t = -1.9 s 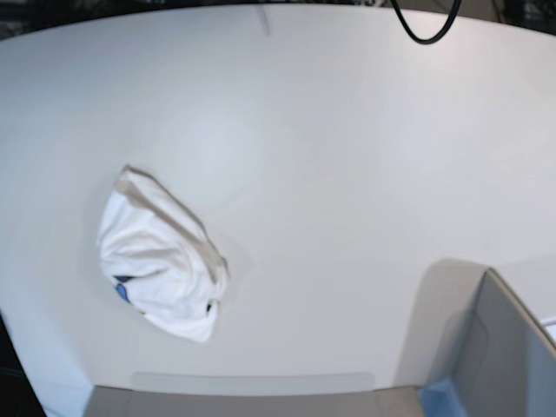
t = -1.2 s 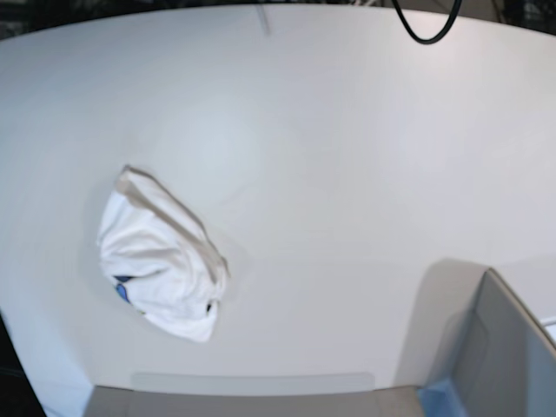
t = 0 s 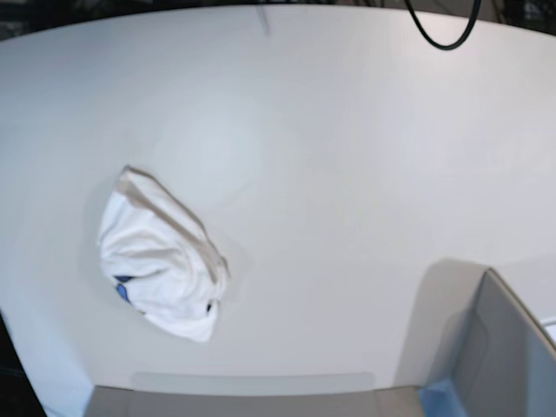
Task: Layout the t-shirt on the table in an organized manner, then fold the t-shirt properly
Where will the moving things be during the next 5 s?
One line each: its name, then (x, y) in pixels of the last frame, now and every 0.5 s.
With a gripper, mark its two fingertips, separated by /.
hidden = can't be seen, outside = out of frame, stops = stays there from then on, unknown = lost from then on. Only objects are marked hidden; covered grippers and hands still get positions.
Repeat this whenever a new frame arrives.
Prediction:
white printed t-shirt: (162, 256) (162, 256) (162, 256) (162, 256) (162, 256) (162, 256) (162, 256) (162, 256) (164, 259) (174, 264) (185, 246)
robot's left gripper: outside outside (455, 9)/(454, 9) (379, 92)/(378, 92) (283, 156)/(280, 154) (254, 175)/(248, 171) (259, 166)/(253, 162) (259, 161)/(254, 157) (266, 167)/(261, 163) (267, 160)/(262, 156) (272, 168)/(266, 164)
robot's right gripper: outside outside (146, 24)/(145, 25) (123, 82)/(120, 83) (98, 162)/(87, 163) (76, 197)/(56, 196) (122, 194)/(102, 200) (121, 201)/(103, 207) (115, 215)/(114, 216) (199, 229)/(198, 230) (253, 204)/(252, 205)

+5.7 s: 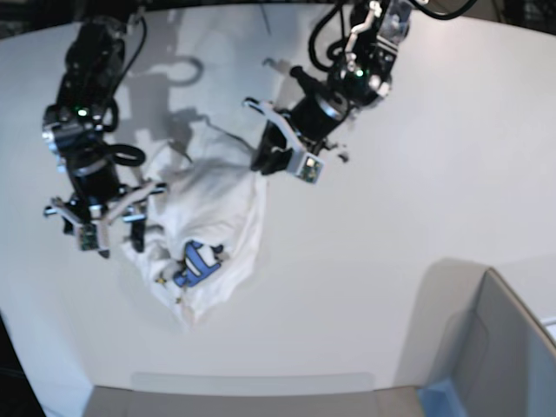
white printed t-shirt: (200, 222) (201, 221) (200, 221) (228, 223) (262, 224) (297, 226) (305, 220) (308, 220) (311, 223) (278, 259) (261, 255)
robot's left gripper: (255, 163)/(247, 159) (251, 153)/(238, 149) (245, 162)/(232, 158) (227, 166)/(214, 164) (225, 218)/(224, 218) (416, 256)/(415, 256) (416, 224)/(415, 225) (419, 225)/(418, 225) (419, 225)/(418, 226) (418, 224)/(417, 224) (413, 215)/(412, 216)
robot's right gripper: (131, 250)/(101, 252) (74, 163)/(51, 159) (77, 152)/(54, 149) (79, 145)/(56, 142) (79, 144)/(56, 141) (114, 152)/(90, 153) (203, 168)/(179, 175) (203, 182)/(178, 185) (215, 197)/(194, 201) (124, 280)/(122, 281) (113, 205)/(111, 206)

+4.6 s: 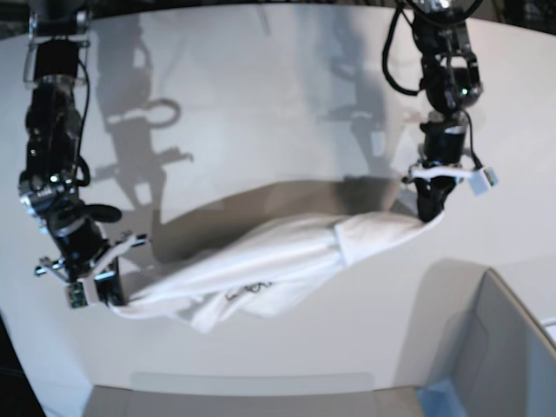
white printed t-shirt: (269, 268) (258, 252) (248, 237) (239, 224) (240, 224) (241, 224) (240, 224) (238, 225) (236, 223) (237, 219) (242, 222)
robot's left gripper: (416, 224)/(415, 224) (413, 215)/(412, 216) (411, 201)/(410, 202) (413, 202)/(412, 203) (413, 202)/(412, 202) (412, 203)/(411, 203) (412, 202)/(411, 202) (410, 199)/(409, 200) (402, 194)/(401, 194) (423, 161)/(422, 162) (421, 115)/(419, 115)
robot's right gripper: (105, 303)/(103, 304) (121, 183)/(119, 184) (119, 214)/(92, 220) (100, 230)/(76, 230) (108, 226)/(86, 227) (110, 230)/(87, 231) (108, 227)/(85, 227) (93, 232)/(92, 232) (63, 236)/(62, 235) (25, 188)/(23, 188) (37, 167)/(36, 167)

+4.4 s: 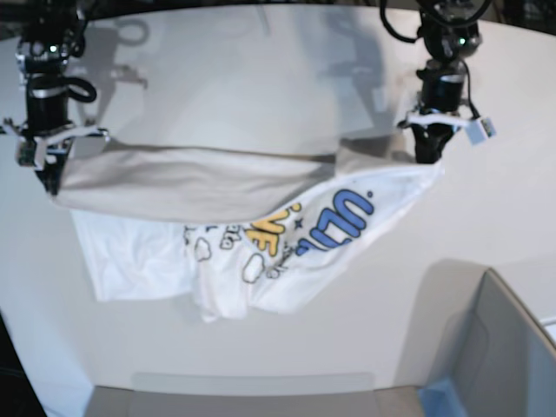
white printed t-shirt: (236, 219) (241, 222) (245, 224) (222, 352) (283, 366) (295, 288) (294, 246) (294, 219) (296, 207) (294, 220) (291, 228)
robot's left gripper: (413, 170)/(412, 171) (421, 112)/(420, 112) (400, 231)/(399, 231) outside (466, 351)/(465, 351) (430, 221)/(428, 221) (450, 176)/(449, 176) (446, 108)/(445, 108) (459, 100)/(458, 101) (455, 153)/(454, 153) (447, 186)/(446, 186)
robot's right gripper: (46, 194)/(45, 194) (31, 162)/(30, 162) (64, 277)/(62, 277) outside outside (118, 253)/(117, 254) (134, 192)/(133, 192) (85, 152)/(84, 152) (86, 136)/(85, 136) (81, 160)/(80, 160) (83, 182)/(82, 182)

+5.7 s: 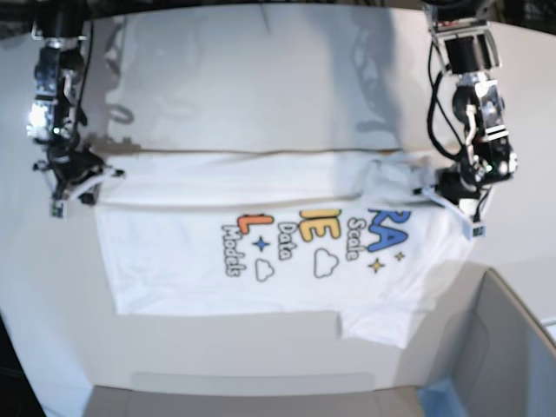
white printed t-shirt: (290, 233) (289, 235) (288, 236) (283, 237) (283, 237) (283, 237) (283, 237) (281, 226) (260, 190) (245, 164) (245, 164)
robot's left gripper: (435, 198)/(434, 198) (436, 208)/(435, 208) (435, 209)/(433, 209) (442, 214)/(434, 215) (465, 209)/(456, 210) (424, 193)/(418, 193) (418, 191)/(418, 191) (417, 162)/(417, 162) (412, 114)/(412, 114) (413, 108)/(413, 108) (427, 220)/(416, 218)
robot's right gripper: (86, 202)/(85, 202) (86, 203)/(85, 203) (85, 203)/(84, 203) (87, 215)/(67, 211) (92, 220)/(68, 217) (106, 198)/(87, 196) (94, 205)/(93, 205) (97, 175)/(95, 175) (52, 132)/(51, 132) (30, 158)/(28, 157) (32, 163)/(17, 159)

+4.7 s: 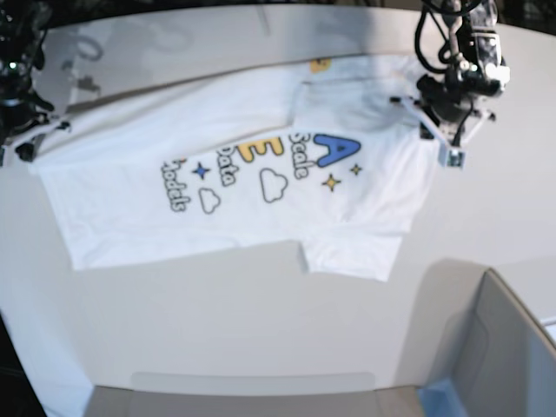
robot's left gripper: (416, 135)/(416, 135) (401, 242)/(388, 239) (369, 262)/(357, 258) (372, 264)/(361, 261) (360, 253)/(359, 253) (374, 269)/(373, 268) (364, 268)/(363, 267) (363, 269)/(363, 269) (361, 265)/(360, 264) (361, 264)/(360, 264) (372, 270)/(357, 266)
robot's right gripper: (23, 160)/(22, 160) (37, 165)/(22, 161) (40, 163)/(25, 158) (39, 163)/(24, 158) (36, 175)/(21, 170) (32, 231)/(17, 227) (57, 262)/(43, 260) (84, 263)/(70, 261) (69, 249)/(55, 246) (76, 246)/(73, 245) (86, 240)/(74, 238)

